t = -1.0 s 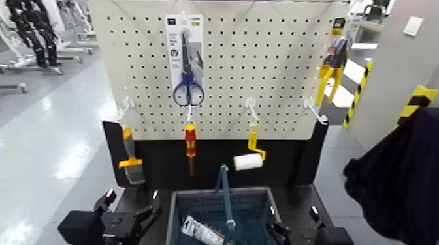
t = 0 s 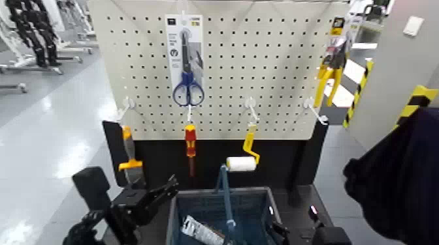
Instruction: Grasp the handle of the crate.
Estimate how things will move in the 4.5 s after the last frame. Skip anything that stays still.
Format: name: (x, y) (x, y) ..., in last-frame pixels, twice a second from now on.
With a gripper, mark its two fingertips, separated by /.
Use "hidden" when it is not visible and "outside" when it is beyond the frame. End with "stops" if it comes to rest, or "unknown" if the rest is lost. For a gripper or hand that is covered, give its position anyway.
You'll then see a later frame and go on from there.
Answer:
left gripper: (143, 181)/(175, 178) (165, 181)/(190, 179) (187, 181)/(205, 181) (207, 181)/(219, 182) (218, 181)/(227, 184) (225, 185)/(233, 188) (228, 188)/(235, 192) (230, 190)/(236, 194) (224, 196)/(230, 201) (222, 197)/(228, 203)

